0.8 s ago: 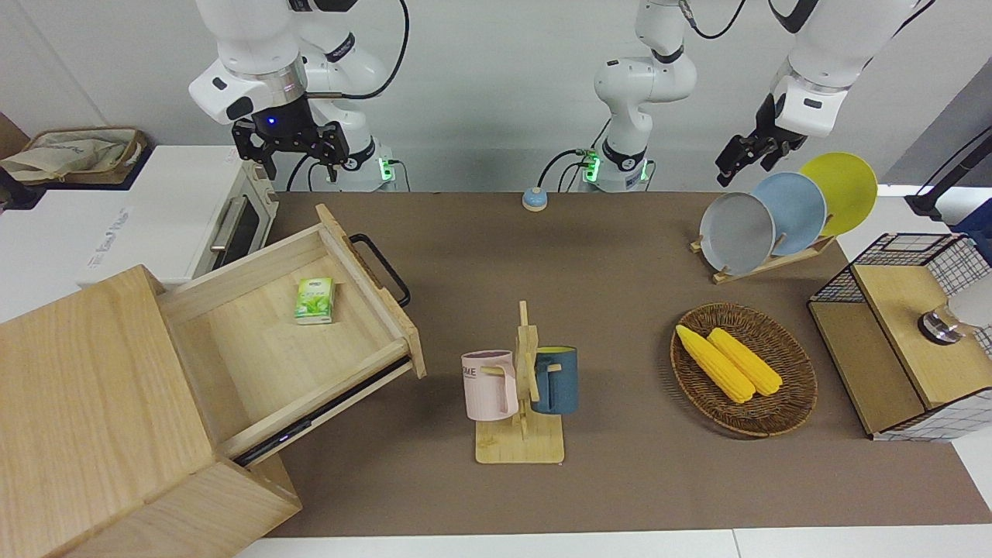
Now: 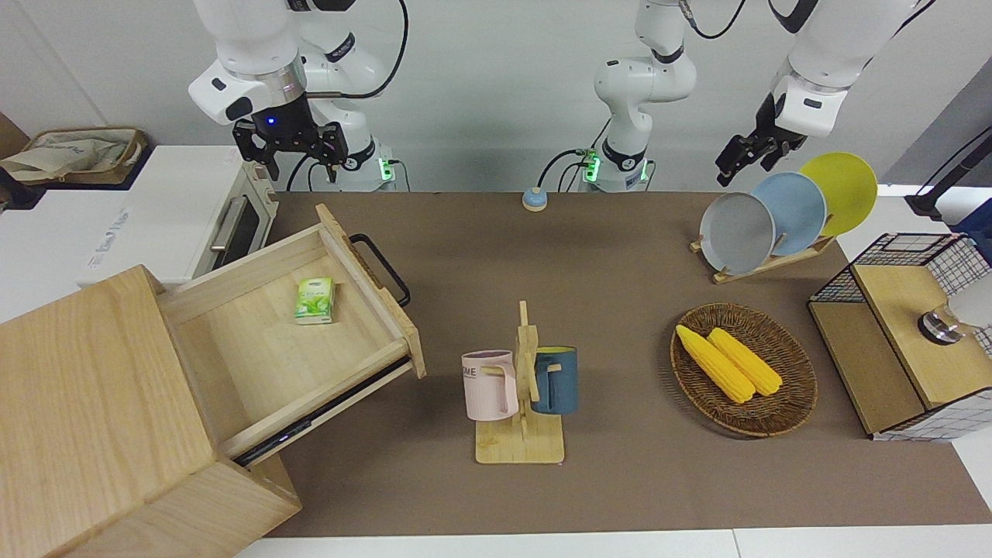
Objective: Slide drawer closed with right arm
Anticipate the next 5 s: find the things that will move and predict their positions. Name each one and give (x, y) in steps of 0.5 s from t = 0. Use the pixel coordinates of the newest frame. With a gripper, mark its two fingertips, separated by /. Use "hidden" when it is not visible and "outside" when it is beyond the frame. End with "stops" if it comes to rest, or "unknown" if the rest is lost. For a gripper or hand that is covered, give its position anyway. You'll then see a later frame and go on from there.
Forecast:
wooden drawer with black handle: (285, 333) (285, 333) (285, 333) (285, 333) (285, 333) (285, 333) (285, 333) (285, 333) (285, 333) (273, 340) (257, 348)
small green box: (315, 299) (315, 299) (315, 299) (315, 299) (315, 299) (315, 299) (315, 299) (315, 299) (315, 299) (302, 306) (286, 314)
robot's right gripper: (289, 181)/(326, 182) (310, 182)/(310, 182) (323, 166)/(323, 167) (354, 157)/(354, 157) (395, 176)/(396, 176) (422, 193)/(422, 193) (436, 213)/(436, 213) (429, 241)/(429, 241) (414, 264)/(414, 264) (393, 280)/(393, 280) (381, 295)/(381, 295)

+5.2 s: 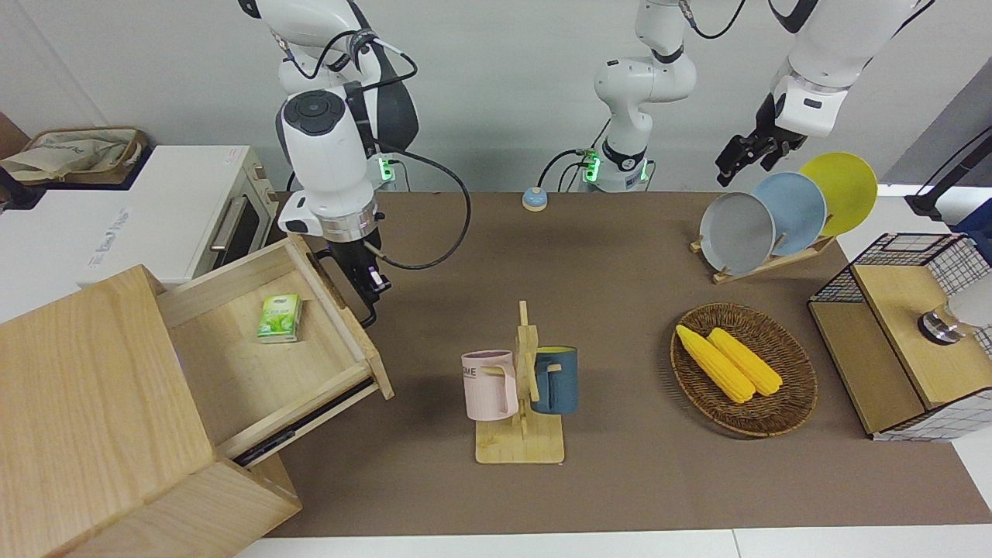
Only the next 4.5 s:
wooden drawer with black handle: (251, 352) (219, 369) (181, 389) (163, 399) (140, 412) (132, 416) (118, 424) stops
small green box: (279, 318) (246, 335) (208, 355) (205, 355) hidden hidden hidden hidden hidden hidden
robot's right gripper: (374, 302)/(374, 302) (348, 322)/(348, 322) (318, 349)/(318, 349) (294, 362)/(295, 363) (267, 374)/(267, 375) (256, 381)/(256, 381) (256, 381)/(256, 381) (282, 337)/(283, 337) (284, 271)/(310, 279) (250, 218)/(306, 220)

